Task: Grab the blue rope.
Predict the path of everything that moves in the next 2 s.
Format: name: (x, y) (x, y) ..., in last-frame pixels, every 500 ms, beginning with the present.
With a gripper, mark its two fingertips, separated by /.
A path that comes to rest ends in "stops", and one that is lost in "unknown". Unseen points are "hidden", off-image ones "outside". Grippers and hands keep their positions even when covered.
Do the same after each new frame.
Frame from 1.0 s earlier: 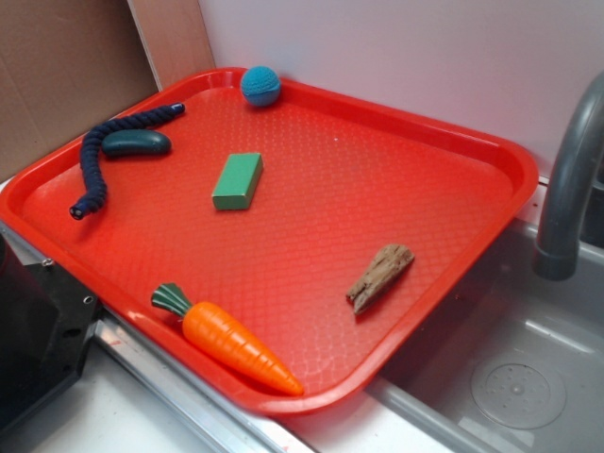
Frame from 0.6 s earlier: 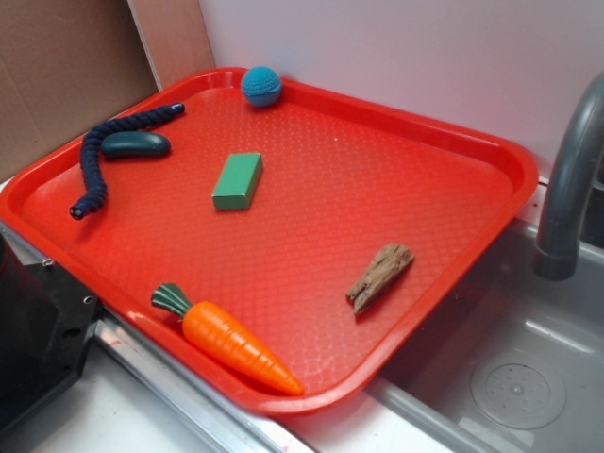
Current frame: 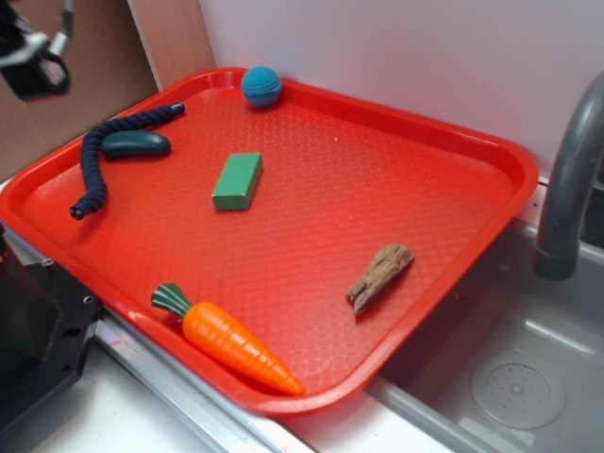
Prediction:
dark blue rope: (100, 135) (100, 135) (100, 135) (100, 134) (124, 123)
dark green toy cucumber: (136, 143) (136, 143) (136, 143) (136, 143) (157, 140)
robot's right gripper: outside/(54, 91) (77, 180)/(143, 165) (80, 223)/(144, 212) (85, 226)/(121, 223) (112, 171)/(139, 174)

